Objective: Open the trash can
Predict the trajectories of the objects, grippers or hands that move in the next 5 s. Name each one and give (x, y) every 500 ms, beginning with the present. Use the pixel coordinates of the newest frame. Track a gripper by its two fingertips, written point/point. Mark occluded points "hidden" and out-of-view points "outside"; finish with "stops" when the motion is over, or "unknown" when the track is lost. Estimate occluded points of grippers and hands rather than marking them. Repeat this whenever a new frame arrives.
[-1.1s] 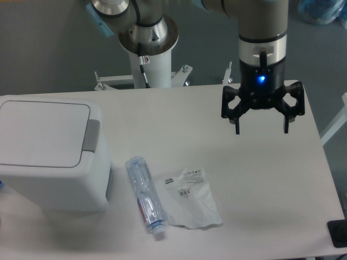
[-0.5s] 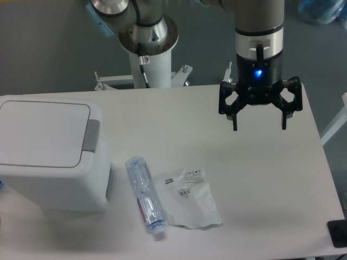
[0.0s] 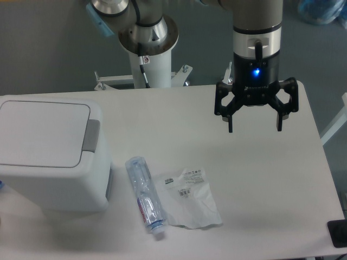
gripper: (276, 128)/(232, 130) (274, 127)/(230, 130) (232, 132)/(191, 136) (180, 129)/(141, 128) (153, 134)/(113, 130) (139, 137)/(99, 132) (137, 140)/(97, 134) (136, 141)/(96, 135) stops

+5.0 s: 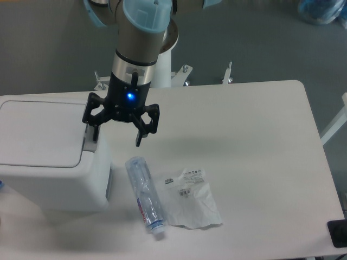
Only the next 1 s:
white trash can lid: (42, 134) (21, 125) (4, 118)
gripper: (136, 143)/(97, 137) (136, 143)/(97, 138) (167, 140)/(123, 135)

